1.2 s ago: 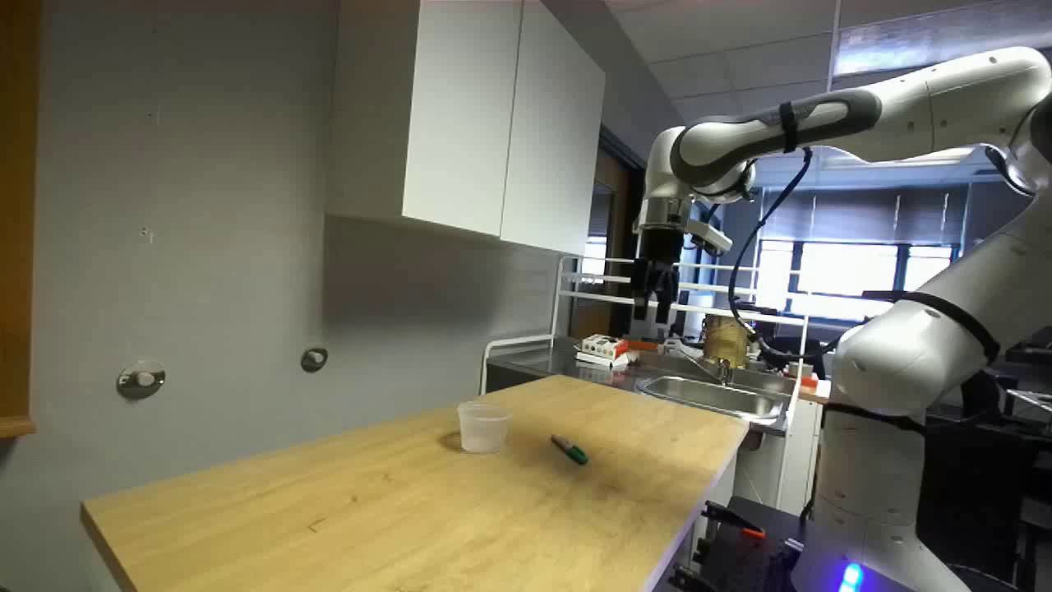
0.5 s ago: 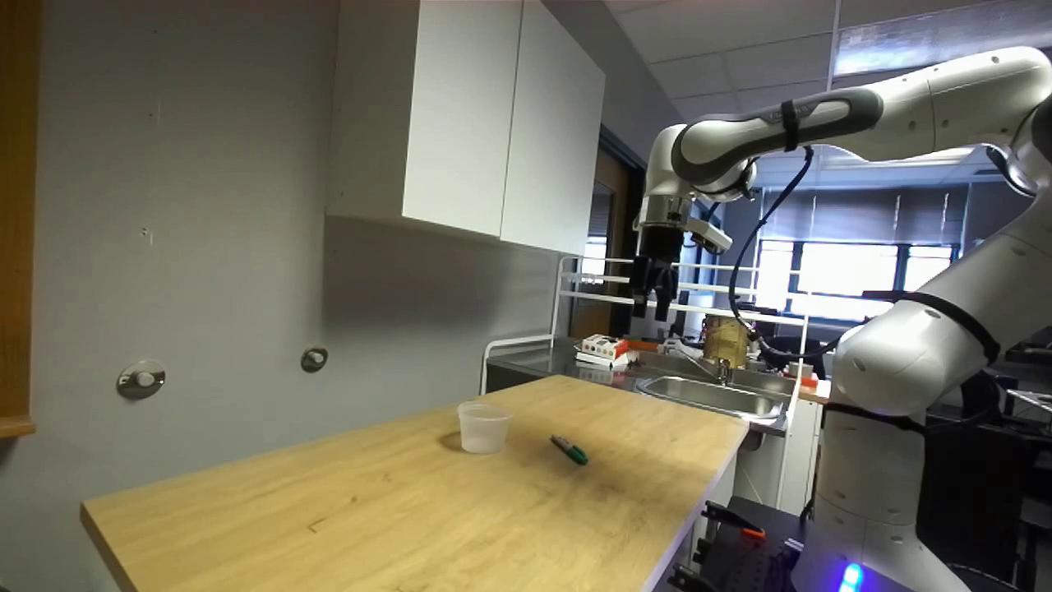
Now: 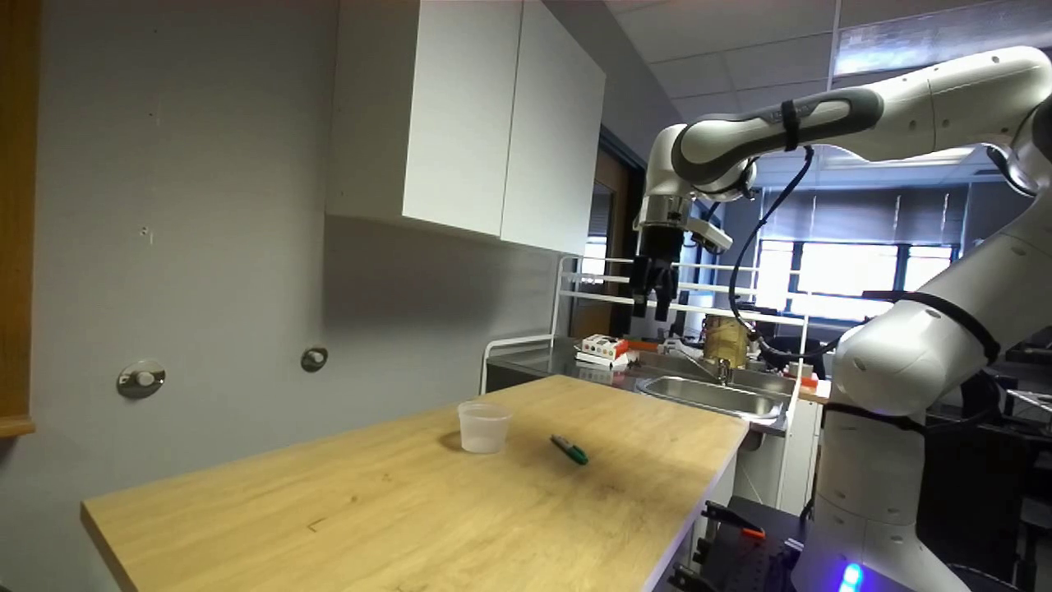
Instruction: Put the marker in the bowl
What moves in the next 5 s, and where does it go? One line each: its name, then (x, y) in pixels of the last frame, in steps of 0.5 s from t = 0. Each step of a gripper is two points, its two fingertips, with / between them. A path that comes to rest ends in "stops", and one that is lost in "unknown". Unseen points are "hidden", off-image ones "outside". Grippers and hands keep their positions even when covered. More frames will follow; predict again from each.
gripper: (659, 320)/(639, 317) (659, 320)/(639, 317) (659, 320)/(639, 318) (657, 325)/(636, 323) (643, 337)/(618, 335) (623, 348)/(594, 347) (603, 360)/(573, 359) (590, 381)/(560, 381) (592, 406)/(561, 407) (588, 426)/(556, 425) (586, 438)/(553, 438)

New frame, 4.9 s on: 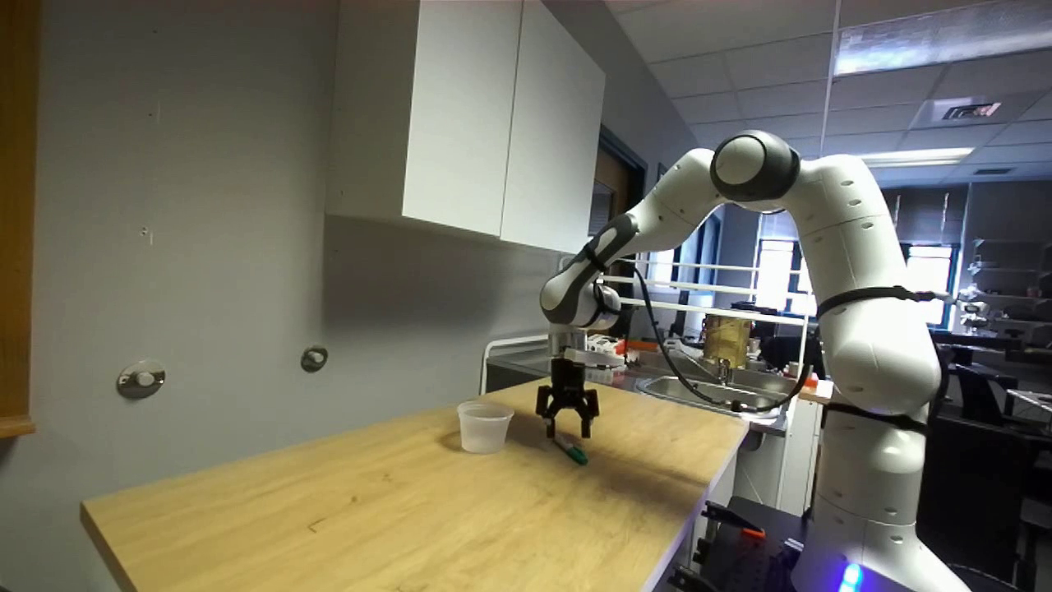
green marker: (569, 449) (570, 448) (571, 448) (563, 424) (548, 385) (531, 354) (506, 358) (492, 368) (488, 393) (488, 407) (486, 418)
gripper: (585, 436)/(553, 436) (582, 445)/(557, 446) (571, 443)/(562, 443) (566, 425)/(560, 425) (548, 368)/(542, 367) (528, 345)/(521, 344) (504, 347)/(498, 347) (490, 356)/(483, 356) (487, 379)/(480, 379) (487, 392)/(481, 392) (494, 392)/(471, 393)

